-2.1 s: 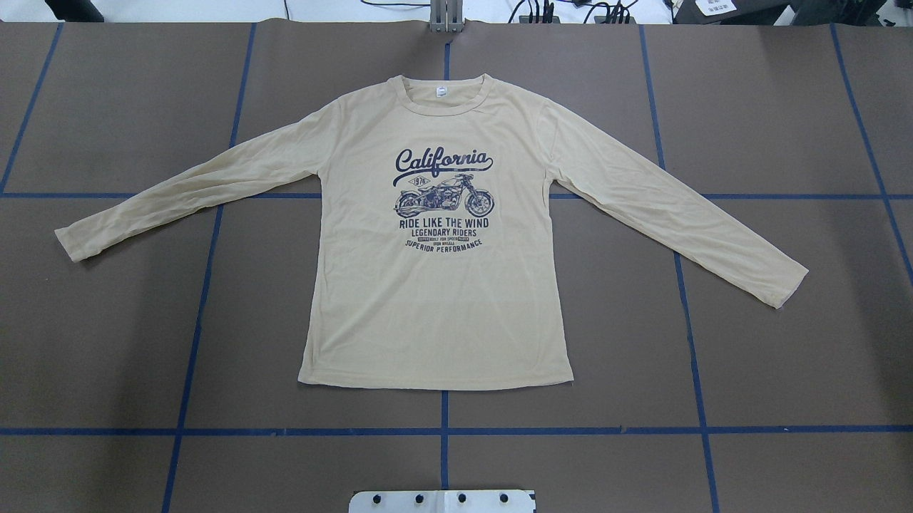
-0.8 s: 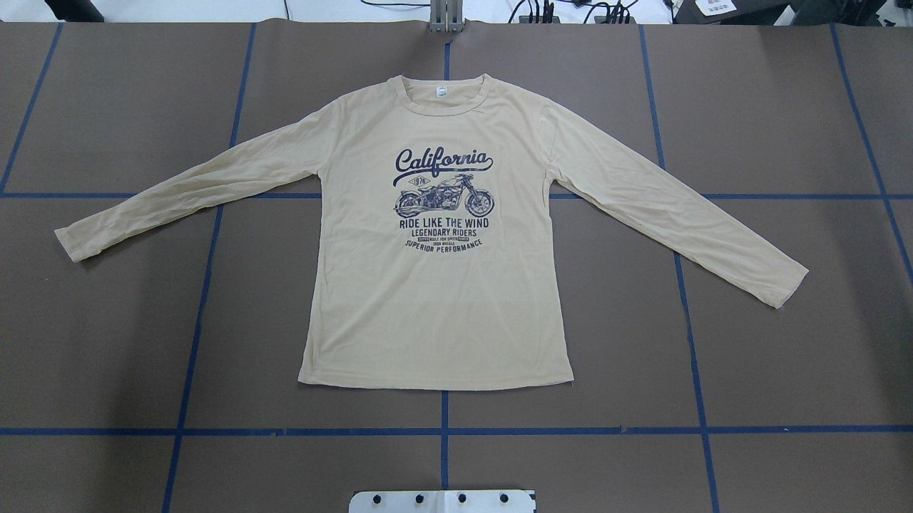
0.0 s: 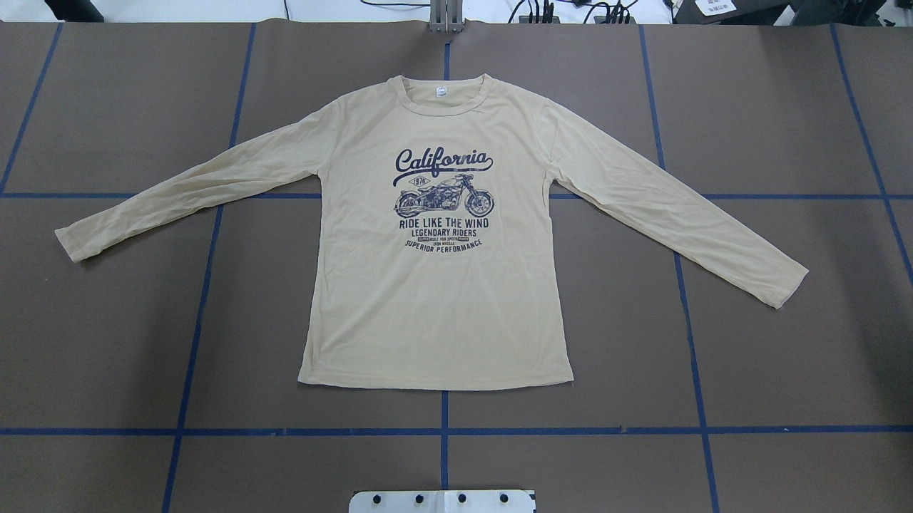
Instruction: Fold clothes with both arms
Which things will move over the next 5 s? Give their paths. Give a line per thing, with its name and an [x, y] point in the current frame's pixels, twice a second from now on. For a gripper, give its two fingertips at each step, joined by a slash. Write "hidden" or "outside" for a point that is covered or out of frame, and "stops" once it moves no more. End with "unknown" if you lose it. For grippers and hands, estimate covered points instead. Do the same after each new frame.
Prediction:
robot's right gripper: outside [855, 181]/[904, 182] [791, 230]/[843, 234] [790, 267]/[831, 264] [793, 272]/[824, 268] [784, 268]/[812, 265] [787, 268]/[812, 265] [793, 267]/[807, 266] [802, 266]/[802, 266] [799, 246]/[799, 246] [762, 185]/[762, 185]

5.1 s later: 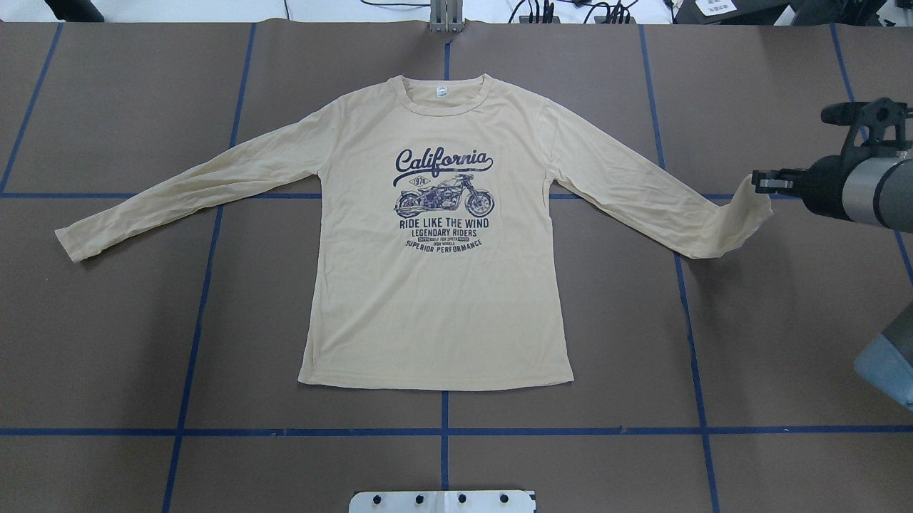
cream long-sleeve shirt: [438, 222] [434, 220] [426, 221] [418, 223] [413, 224] stops
robot's left gripper: outside outside outside outside outside outside outside outside outside/[6, 166] [1, 182]/[50, 197] [24, 201]/[68, 214]
robot's right gripper: [750, 172]/[750, 172] [636, 79]/[636, 79] [487, 33]/[487, 33] [393, 36]/[393, 36] [333, 74]/[333, 74] [274, 72]/[313, 85] [291, 45]/[352, 63] [424, 35]/[487, 41] [601, 74]/[665, 69] [730, 133]/[791, 119] [789, 164]/[847, 147]

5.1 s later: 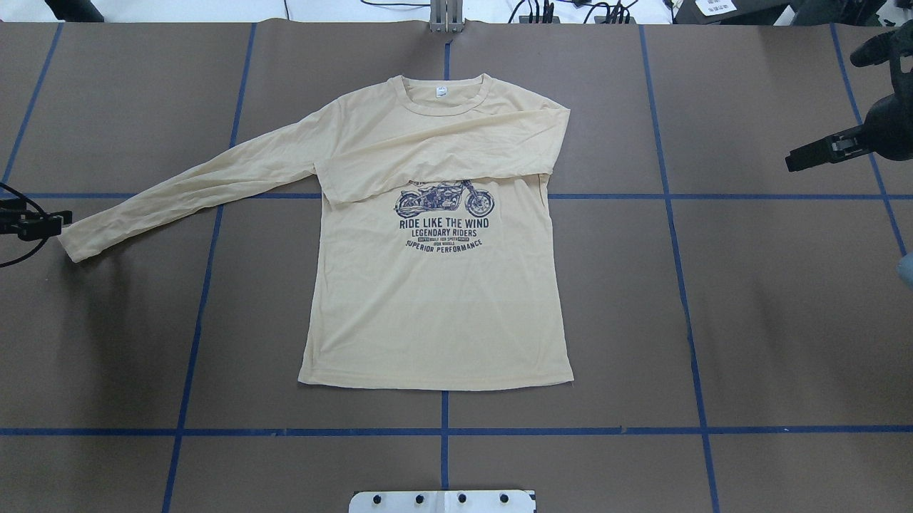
cream long-sleeve shirt: [412, 228] [412, 228] [412, 228] [412, 228] [413, 228] [414, 228] [419, 227] [426, 227] [431, 227] stops
robot's left gripper: [27, 203]/[70, 216] [47, 214]/[75, 223] [52, 222]/[78, 231] [55, 227]/[79, 235] [72, 230]/[73, 231] [89, 232]/[90, 232] [144, 175]/[145, 175] [245, 95]/[246, 95] [370, 57]/[371, 57] [480, 79]/[481, 79] [513, 90]/[534, 80]

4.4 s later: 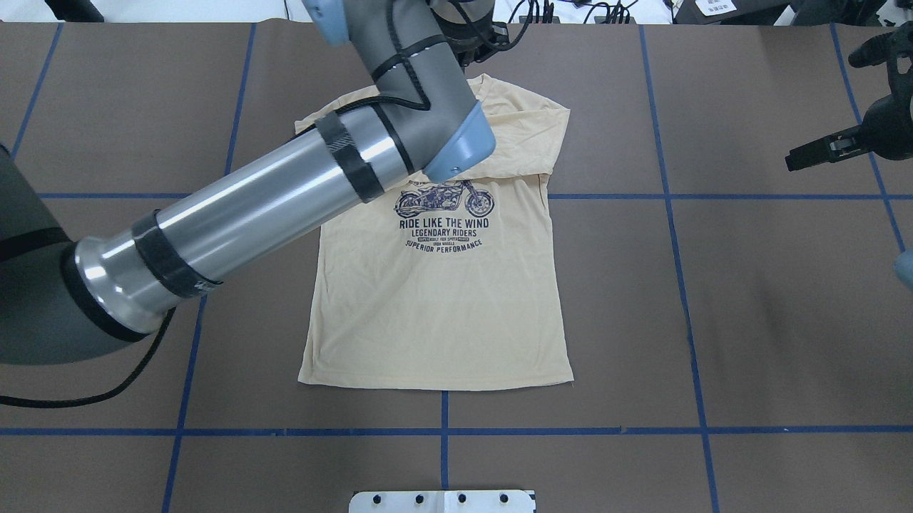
robot's left gripper: [461, 74]/[462, 74] [510, 88]/[525, 81] [526, 100]/[578, 81] [428, 140]/[488, 138] [310, 187]/[370, 195] [272, 242]/[330, 251] [287, 326]/[343, 330] [297, 346]/[344, 348] [308, 347]/[336, 348] [301, 355]/[324, 356] [306, 372]/[328, 373]
robot's right gripper: [790, 164]/[848, 147] [789, 163]/[847, 147] [785, 159]/[843, 145] [743, 162]/[800, 152] [669, 210]/[727, 207] [603, 287]/[662, 287] [592, 315]/[652, 318] [582, 314]/[642, 317] stops

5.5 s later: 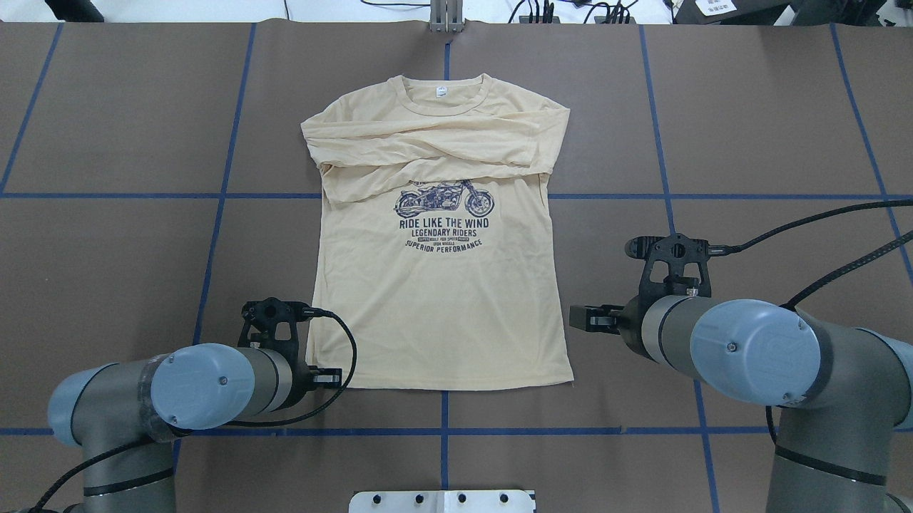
robot's left gripper: [307, 375]/[326, 376] [303, 375]/[321, 376] [292, 378]/[306, 378] [298, 381]/[312, 382] [302, 382]/[314, 382] [309, 380]/[310, 380] [311, 374]/[312, 374] stops
robot's right gripper: [583, 314]/[643, 317] [582, 315]/[642, 317] [582, 315]/[642, 318] [582, 316]/[642, 319] [582, 317]/[642, 319] [582, 317]/[642, 319] [579, 318]/[638, 320] [543, 324]/[599, 325] [545, 350]/[580, 350] [559, 356]/[581, 355] [561, 359]/[581, 358]

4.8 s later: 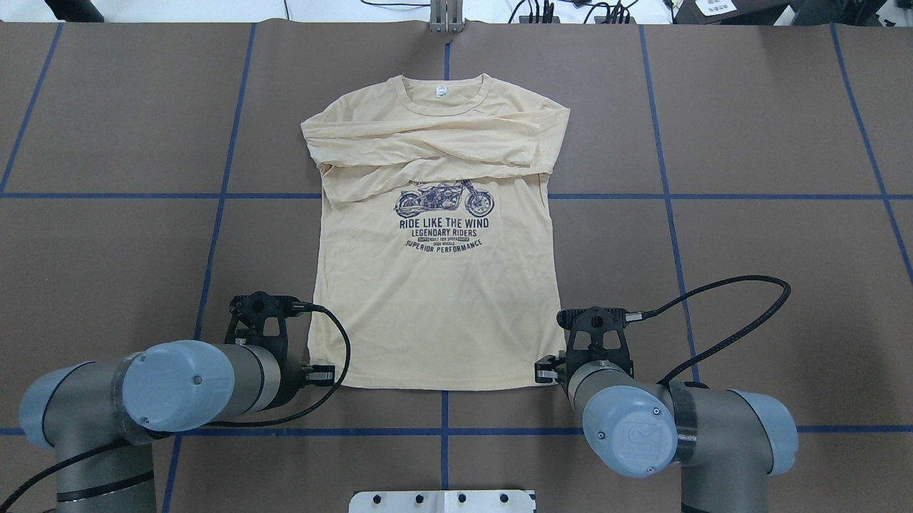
cream long-sleeve shirt: [437, 232] [437, 232] [437, 232] [437, 232] [437, 232] [437, 232] [437, 232] [438, 237] [445, 268] [451, 298] [459, 333]
robot's left gripper: [314, 372]/[315, 372] [314, 372]/[315, 372] [314, 372]/[315, 372] [314, 372]/[315, 372] [314, 372]/[315, 372] [314, 372]/[315, 372] [315, 372]/[315, 372] [315, 372]/[315, 372] [318, 371]/[319, 371] [307, 393]/[307, 393] [290, 452]/[291, 452]
robot's right gripper: [561, 357]/[582, 356] [560, 361]/[579, 360] [558, 365]/[577, 364] [560, 366]/[575, 365] [559, 367]/[577, 367] [559, 369]/[575, 369] [560, 370]/[575, 369] [567, 369]/[567, 369] [560, 363]/[560, 363] [591, 398]/[591, 398] [636, 465]/[636, 465]

